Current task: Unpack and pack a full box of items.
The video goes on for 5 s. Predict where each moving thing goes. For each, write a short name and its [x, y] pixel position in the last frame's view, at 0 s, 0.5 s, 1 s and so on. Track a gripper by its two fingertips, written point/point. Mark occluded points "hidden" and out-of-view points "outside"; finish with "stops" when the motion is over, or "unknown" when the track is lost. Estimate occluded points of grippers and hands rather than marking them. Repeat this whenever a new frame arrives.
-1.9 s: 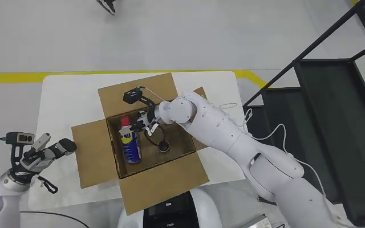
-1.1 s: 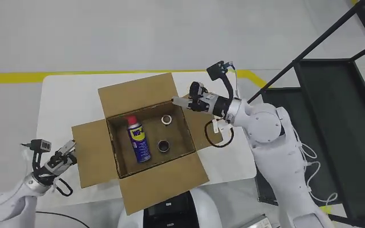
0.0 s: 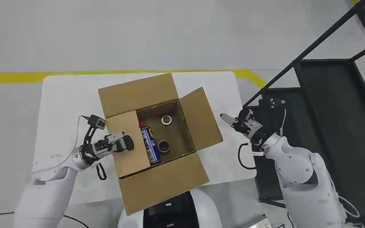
robot's left gripper: [135, 140]/[122, 133] [134, 139]/[120, 133] [134, 139]/[120, 133] [134, 139]/[120, 133] [134, 139]/[120, 133] [134, 139]/[120, 133] [134, 139]/[120, 133] [135, 139]/[130, 133] [121, 131]/[102, 126] [111, 133]/[90, 128] [98, 132]/[76, 129]
robot's right gripper: [220, 116]/[241, 112] [204, 122]/[213, 117] [177, 131]/[181, 122] [158, 147]/[167, 137] [156, 147]/[166, 135] [156, 147]/[166, 135] [155, 146]/[165, 135] [151, 146]/[166, 139] [186, 129]/[200, 127] [196, 160]/[210, 163] [182, 170]/[188, 175]

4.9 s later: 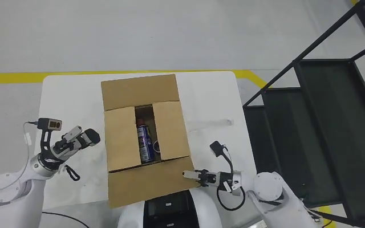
brown cardboard box: [147, 137] [143, 133] stops
robot's left gripper: [100, 132]/[78, 129] [93, 133]/[71, 130] [92, 133]/[70, 130] [84, 131]/[67, 126] [80, 117]/[68, 113] [79, 116]/[68, 112] [93, 98]/[90, 93] [99, 84]/[89, 80] [95, 92]/[71, 93] [111, 117]/[93, 119] [112, 124]/[96, 123]
robot's right gripper: [184, 173]/[192, 178] [177, 154]/[179, 163] [175, 147]/[175, 151] [155, 142]/[162, 143] [146, 141]/[158, 140] [146, 140]/[157, 140] [146, 140]/[157, 140] [146, 140]/[157, 140] [146, 140]/[157, 140] [146, 140]/[158, 139] [159, 137]/[171, 137]

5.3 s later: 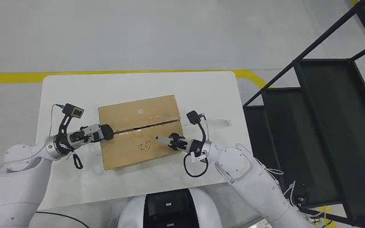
clear packing tape strip: [206, 123] [206, 123] [206, 123] [206, 123] [206, 123] [206, 122] [207, 120] [200, 112] [188, 103] [174, 109] [167, 118]
robot's left gripper: [114, 130]/[98, 127] [113, 134]/[103, 130] [115, 132]/[107, 123] stops
robot's right gripper: [157, 138]/[170, 139] [159, 134]/[172, 132] [178, 134]/[192, 132] [188, 139]/[195, 146] [197, 126]/[198, 136] [204, 116]/[202, 126] [206, 115]/[204, 119] [206, 107]/[206, 107] [189, 99]/[189, 99] [168, 107]/[168, 107] [155, 118]/[155, 118]

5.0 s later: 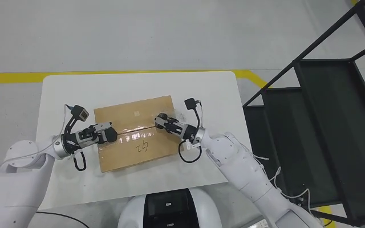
clear packing tape strip: [167, 118] [158, 123] [151, 127] [146, 129] [139, 130] [136, 130] [134, 131] [132, 132] [131, 133] stops
robot's left gripper: [116, 134]/[110, 123] [116, 134]/[109, 123] [114, 133]/[107, 122] [109, 131]/[99, 120] [81, 123]/[62, 113] [75, 126]/[54, 116] [73, 128]/[50, 118] [73, 129]/[51, 119] [50, 126]/[22, 116] [50, 126]/[22, 116] [53, 126]/[26, 116]
robot's right gripper: [155, 118]/[155, 118] [147, 126]/[147, 126] [139, 127]/[147, 125] [132, 127]/[147, 121] [112, 137]/[129, 128] [101, 141]/[119, 133] [98, 138]/[117, 130] [96, 139]/[116, 131] [90, 141]/[113, 133] [75, 148]/[100, 136] [70, 140]/[95, 131]

